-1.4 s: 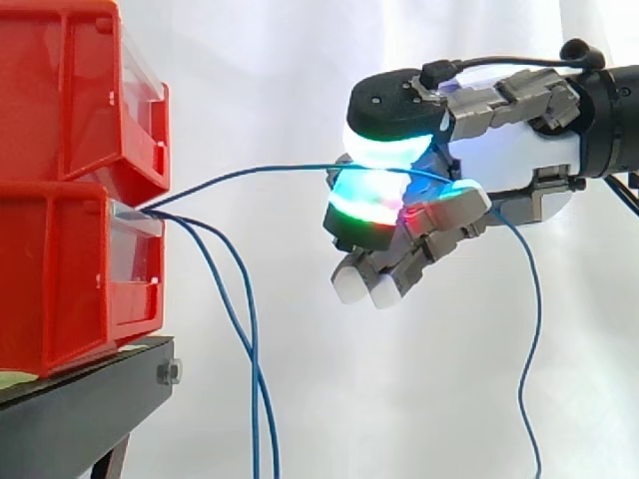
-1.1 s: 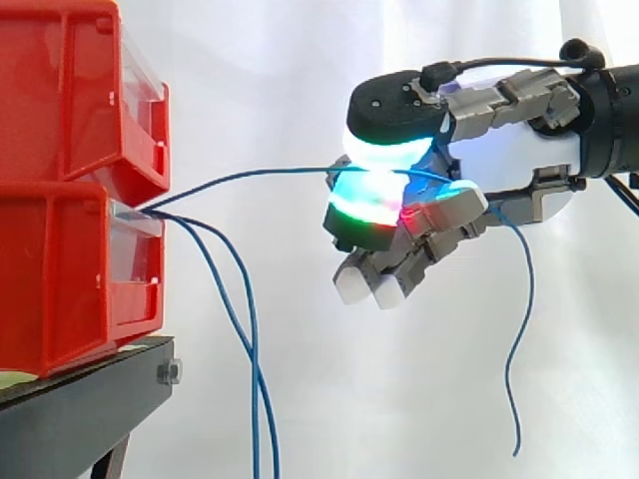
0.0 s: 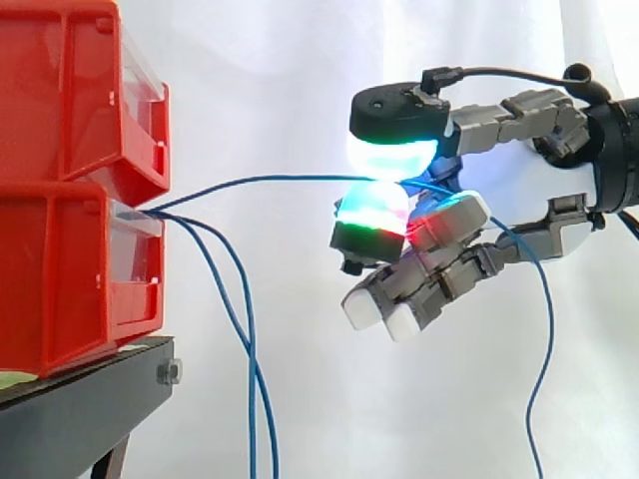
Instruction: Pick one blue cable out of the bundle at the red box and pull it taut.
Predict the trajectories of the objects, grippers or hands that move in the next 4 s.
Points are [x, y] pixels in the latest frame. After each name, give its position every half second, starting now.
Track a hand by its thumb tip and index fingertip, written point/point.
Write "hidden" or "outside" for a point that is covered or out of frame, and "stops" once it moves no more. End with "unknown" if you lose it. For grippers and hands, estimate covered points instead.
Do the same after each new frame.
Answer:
blue cable: [409, 184] [412, 226] [411, 245] [411, 245] [411, 246] [410, 241] stops
five-fingered robot hand: [385, 171]/[377, 192] [395, 213]/[387, 234] [399, 233]/[390, 254] [399, 234]/[390, 254] [399, 234]/[390, 255] [399, 228]/[385, 247] [399, 221]/[381, 239] stops

